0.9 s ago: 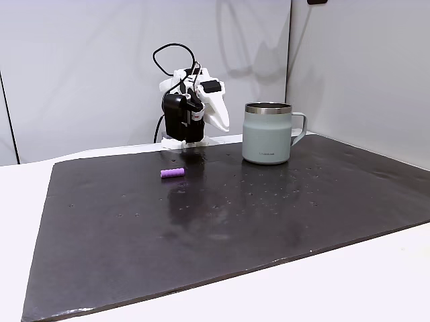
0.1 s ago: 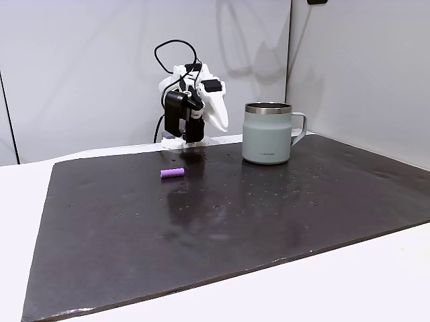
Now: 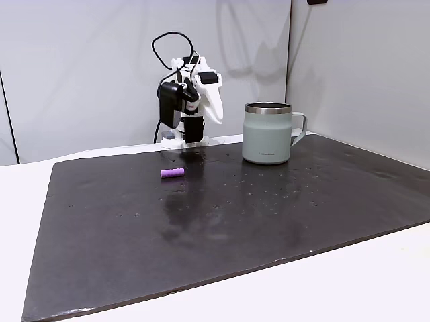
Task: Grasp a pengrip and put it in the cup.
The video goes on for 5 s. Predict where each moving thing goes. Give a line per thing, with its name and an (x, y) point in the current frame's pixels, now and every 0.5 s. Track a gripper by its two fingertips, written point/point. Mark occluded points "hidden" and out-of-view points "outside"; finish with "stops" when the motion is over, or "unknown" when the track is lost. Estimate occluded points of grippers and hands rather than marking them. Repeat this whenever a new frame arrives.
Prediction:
purple pen grip: (173, 173) (173, 173) (173, 173) (173, 173) (173, 173) (173, 173) (171, 163) (168, 118) (187, 75) (240, 66) (267, 70)
white robot gripper: (221, 123)/(218, 123) (191, 107)/(190, 107) (173, 105)/(168, 112) (169, 140)/(167, 138) (168, 169)/(167, 161) (170, 174)/(169, 168) (170, 167)/(170, 162) (167, 120)/(167, 117) (187, 75)/(186, 75) (242, 65)/(238, 66) (270, 70)/(264, 70)

